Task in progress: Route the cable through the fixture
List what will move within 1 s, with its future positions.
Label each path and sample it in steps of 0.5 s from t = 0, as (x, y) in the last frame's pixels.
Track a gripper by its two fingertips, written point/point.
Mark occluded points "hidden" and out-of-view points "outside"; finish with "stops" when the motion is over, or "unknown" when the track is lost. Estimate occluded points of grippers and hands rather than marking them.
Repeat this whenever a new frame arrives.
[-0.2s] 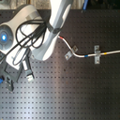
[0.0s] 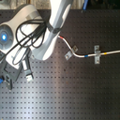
robot's right gripper: (31, 49)/(31, 48) (33, 51)/(34, 50) (33, 48)/(34, 47)

